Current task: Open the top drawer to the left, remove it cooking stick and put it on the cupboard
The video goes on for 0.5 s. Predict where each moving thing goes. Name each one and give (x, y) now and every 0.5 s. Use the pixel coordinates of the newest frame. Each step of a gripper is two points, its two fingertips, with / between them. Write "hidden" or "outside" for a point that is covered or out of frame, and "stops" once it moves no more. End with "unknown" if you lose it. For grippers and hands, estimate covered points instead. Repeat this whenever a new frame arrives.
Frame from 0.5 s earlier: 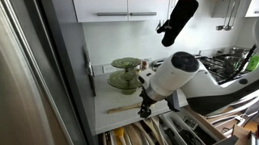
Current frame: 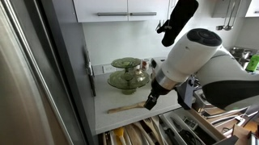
gripper: (152, 92)/(145, 106) (162, 92)/(151, 102)

